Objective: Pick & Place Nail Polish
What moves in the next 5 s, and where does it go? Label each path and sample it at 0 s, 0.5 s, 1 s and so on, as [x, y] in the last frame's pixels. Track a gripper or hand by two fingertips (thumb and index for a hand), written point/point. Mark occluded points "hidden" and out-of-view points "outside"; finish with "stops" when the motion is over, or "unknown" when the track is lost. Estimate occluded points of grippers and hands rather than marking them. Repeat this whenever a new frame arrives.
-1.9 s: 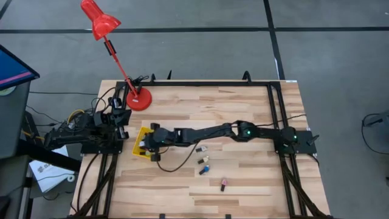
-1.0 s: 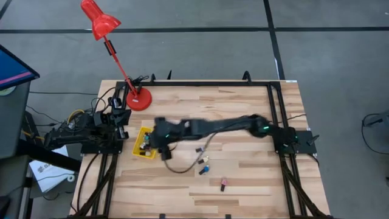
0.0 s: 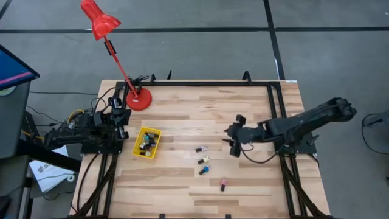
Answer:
lavender nail polish bottle: [201, 149] [201, 149] [201, 149] [201, 150] [199, 144] [167, 136] [151, 140] [145, 142] stops
robot's right gripper: [222, 138]/[224, 131] [206, 151]/[206, 141] [198, 154]/[197, 144] [198, 152]/[198, 148] [195, 147]/[195, 143] [164, 138]/[164, 134] [142, 141]/[142, 136] [142, 142]/[142, 135] [159, 141]/[157, 129] [211, 140]/[211, 127] [223, 173]/[221, 160]

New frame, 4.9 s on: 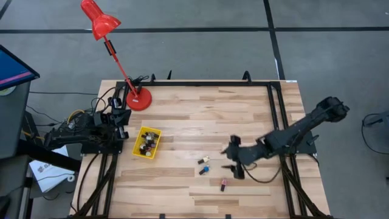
pink nail polish bottle: [224, 184] [224, 184] [223, 185] [220, 183] [200, 167] [165, 146] [144, 144] [141, 146] [143, 146] [146, 146] [147, 146]
robot's right gripper: [221, 166]/[221, 153] [223, 188]/[220, 175] [223, 193]/[218, 181] [220, 187]/[219, 185] [196, 173]/[195, 171] [162, 144]/[162, 142] [137, 146]/[137, 144] [138, 143]/[138, 141] [140, 143]/[140, 141] [140, 145]/[140, 139] [163, 144]/[160, 135]

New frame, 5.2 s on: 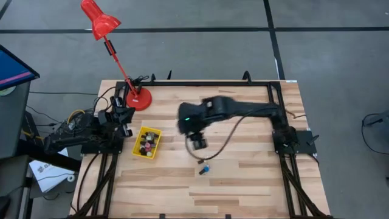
cream nail polish bottle: [204, 160] [204, 160] [204, 160] [204, 160] [204, 160] [204, 160] [202, 158] [179, 144] [169, 133] [153, 139] [146, 144]
robot's right gripper: [185, 138]/[183, 130] [208, 142]/[206, 135] [213, 143]/[212, 137] [211, 152]/[211, 146] [204, 162]/[203, 152] [202, 164]/[201, 156] [201, 160]/[200, 156] [177, 146]/[177, 142] [166, 135]/[166, 131] [147, 144]/[147, 140] [145, 150]/[143, 146]

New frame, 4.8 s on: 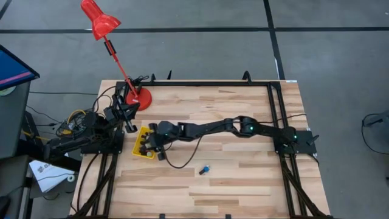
blue nail polish bottle: [205, 170] [205, 170] [205, 170] [205, 170] [205, 170] [204, 169] [203, 168] [188, 158] [169, 151] [150, 146] [147, 145]
robot's right gripper: [143, 149]/[142, 145] [148, 152]/[146, 147] [150, 153]/[147, 145] [187, 153]/[183, 146] [210, 167]/[209, 160] [206, 173]/[204, 165] [205, 171]/[203, 166] [191, 164]/[191, 160] [162, 149]/[161, 145] [149, 152]/[147, 148] [150, 147]/[148, 143]

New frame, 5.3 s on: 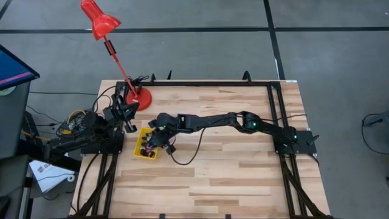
robot's left gripper: [139, 103]/[139, 104] [139, 103]/[139, 104] [139, 103]/[139, 104] [139, 103]/[139, 104] [139, 103]/[139, 104] [146, 113]/[146, 113] [152, 123]/[153, 123] [153, 124]/[153, 124] [153, 124]/[153, 124] [153, 124]/[153, 124] [152, 117]/[152, 118]
robot's right gripper: [151, 147]/[148, 142] [153, 147]/[149, 142] [162, 147]/[158, 140] [206, 131]/[204, 127] [231, 136]/[230, 133] [239, 139]/[239, 136] [240, 144]/[240, 141] [242, 139]/[242, 136] [247, 140]/[247, 140] [245, 135]/[245, 135] [243, 125]/[243, 125]

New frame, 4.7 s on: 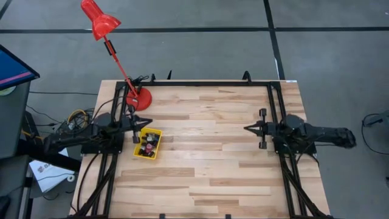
human hand: outside outside outside outside outside [0, 218]/[3, 213] [0, 212]/[4, 207] [0, 208]/[5, 202] stops

